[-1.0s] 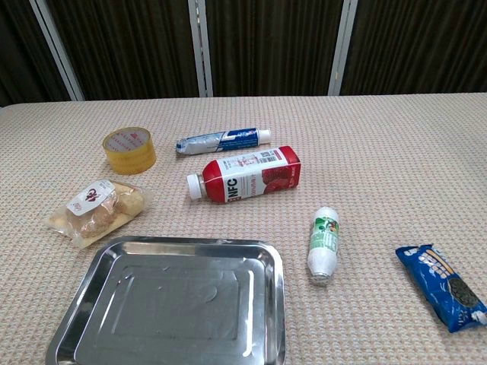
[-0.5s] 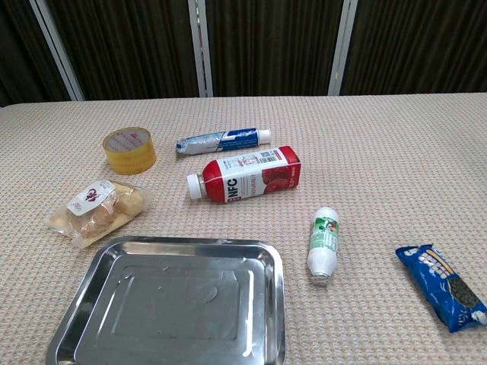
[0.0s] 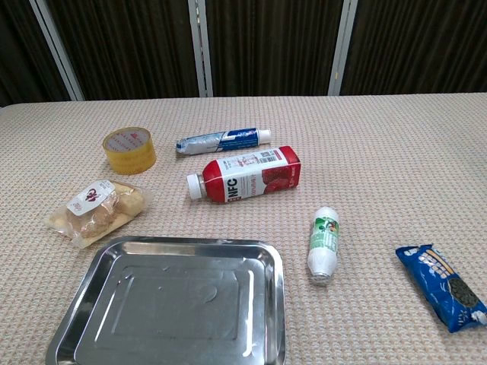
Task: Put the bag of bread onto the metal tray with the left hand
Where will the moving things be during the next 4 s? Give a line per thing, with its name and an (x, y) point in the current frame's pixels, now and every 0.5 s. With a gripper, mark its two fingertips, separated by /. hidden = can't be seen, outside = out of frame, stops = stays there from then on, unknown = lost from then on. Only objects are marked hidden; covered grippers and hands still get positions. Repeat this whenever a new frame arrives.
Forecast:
clear bag of bread: (97, 211) (97, 211) (97, 211) (100, 211) (107, 206) (110, 186) (148, 216) (170, 275) (149, 271)
gripper with orange fingertips: outside outside outside (104, 169)/(62, 237) (123, 181)/(88, 236) (125, 160)/(97, 212) (169, 178)/(128, 243) (204, 188)/(150, 290) (158, 140)/(114, 244)

